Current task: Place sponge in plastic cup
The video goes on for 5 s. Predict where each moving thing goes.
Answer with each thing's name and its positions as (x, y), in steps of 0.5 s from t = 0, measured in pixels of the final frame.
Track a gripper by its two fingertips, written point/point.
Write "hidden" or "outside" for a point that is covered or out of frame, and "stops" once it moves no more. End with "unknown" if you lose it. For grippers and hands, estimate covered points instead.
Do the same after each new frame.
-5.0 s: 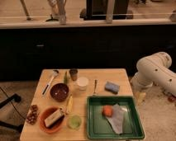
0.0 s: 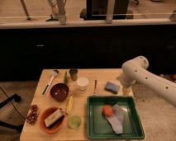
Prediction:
robot's right gripper: (124, 96)/(116, 80) (123, 96)/(115, 80) (122, 95)/(114, 79) (121, 95)/(113, 80) (120, 96)/(112, 81) (119, 97)/(111, 83) (120, 98)/(112, 84) (120, 98)/(112, 84) (118, 97)/(112, 82) (115, 97)/(111, 82) (115, 95)/(111, 80)

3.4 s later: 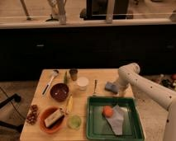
blue sponge: (112, 88) (112, 88) (112, 88) (112, 88) (112, 88) (112, 87) (110, 87) (109, 88) (107, 88) (106, 89) (104, 90)
robot's right gripper: (120, 99)/(112, 84) (118, 97)/(112, 83) (116, 97)/(111, 82) (115, 95)/(111, 81) (115, 94)/(112, 80) (114, 94)/(112, 81) (113, 91)/(112, 85) (113, 88)/(113, 87) (114, 87)/(114, 86) (114, 86)/(114, 85) (111, 89)/(109, 84)

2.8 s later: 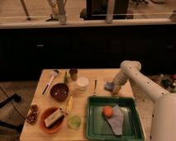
blue sponge: (111, 87) (110, 88) (108, 88) (106, 89) (105, 89) (103, 90) (102, 91) (100, 91) (98, 93) (97, 97) (97, 98)
green plastic tray: (114, 119) (114, 119) (114, 119) (114, 119) (114, 119) (114, 120) (114, 120) (114, 120) (114, 121) (114, 124) (114, 125)
orange round fruit: (108, 112) (108, 112) (108, 112) (108, 112) (108, 112) (107, 112) (107, 112) (107, 112) (107, 114) (107, 117) (107, 118)
gray cloth: (116, 119) (116, 119) (116, 120) (116, 120) (116, 120) (116, 120) (116, 120) (116, 120) (116, 121) (116, 124) (116, 124)
robot's right gripper: (113, 92)/(111, 84) (112, 89)/(112, 87) (114, 88)/(113, 87) (114, 87)/(114, 86) (114, 88)/(113, 85) (109, 88)/(109, 86) (105, 89)/(105, 88) (102, 91)/(102, 90) (100, 94)/(99, 93) (98, 97)/(98, 96) (98, 99)/(98, 97)

